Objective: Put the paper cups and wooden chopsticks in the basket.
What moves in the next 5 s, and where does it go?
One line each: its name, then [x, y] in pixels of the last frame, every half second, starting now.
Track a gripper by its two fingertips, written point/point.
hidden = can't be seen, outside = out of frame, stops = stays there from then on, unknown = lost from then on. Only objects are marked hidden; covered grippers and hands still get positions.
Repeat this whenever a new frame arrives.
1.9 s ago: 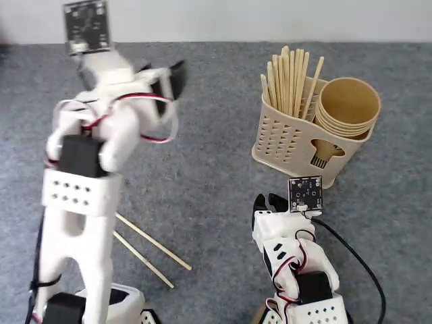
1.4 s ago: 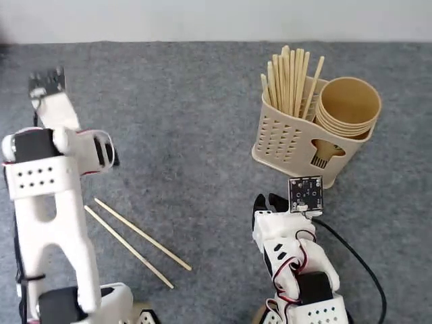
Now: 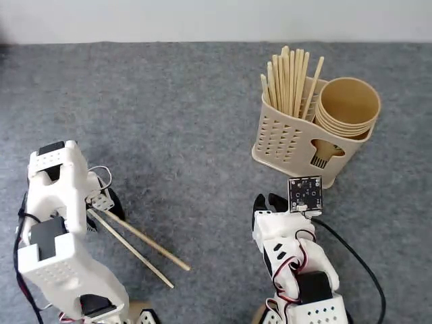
wooden chopstick: [129, 247] [109, 248] [116, 229] [143, 179] [196, 81] [260, 43] [265, 61] [275, 107] stops
wooden chopstick: [142, 236] [112, 254] [116, 250] [117, 250] [117, 250] [117, 250] [117, 250] [117, 250] [117, 250] [117, 250] [120, 247]
left gripper: [96, 231]/[124, 219] [97, 224]/[102, 224] [106, 200]/[112, 200] [133, 137]/[139, 136] [181, 46]/[189, 43] [238, 7]/[246, 6] [254, 26]/[262, 24] [211, 53]/[242, 51] [127, 113]/[154, 109] [86, 187]/[111, 181] [95, 209]/[116, 203]

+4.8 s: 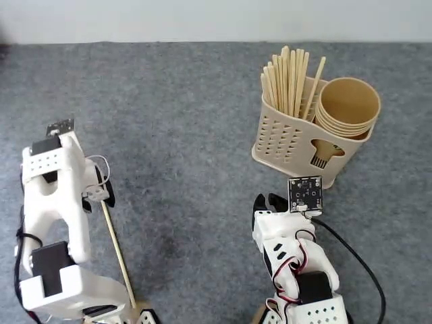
wooden chopstick: [117, 250] [124, 243] [131, 237] [142, 202] [174, 82] [248, 49] [263, 84] [273, 106] stops
left gripper: [90, 213]/[113, 207] [103, 203]/[120, 199] [116, 193]/[127, 191] [131, 153]/[138, 152] [157, 51]/[163, 50] [225, 7]/[234, 6] [240, 4]/[258, 5] [235, 26]/[256, 27] [201, 83]/[215, 84] [167, 141]/[175, 141] [147, 175]/[151, 174]
right gripper: [261, 194]/[270, 194] [261, 194]/[270, 194] [261, 194]/[270, 194] [261, 194]/[270, 194] [261, 194]/[270, 194] [261, 194]/[270, 194] [261, 194]/[270, 194] [262, 194]/[271, 194] [265, 193]/[274, 193] [267, 193]/[277, 193] [275, 200]/[284, 200]

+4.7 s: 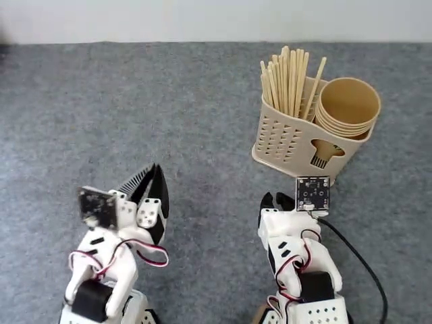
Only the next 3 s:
left gripper: [154, 164]/[159, 164] [142, 182]/[146, 181] [136, 201]/[140, 200] [129, 215]/[133, 214] [126, 220]/[130, 219] stops
right gripper: [269, 192]/[278, 192] [279, 205]/[288, 206] [288, 219]/[298, 221] [293, 230]/[303, 231] [294, 234]/[304, 235] stops

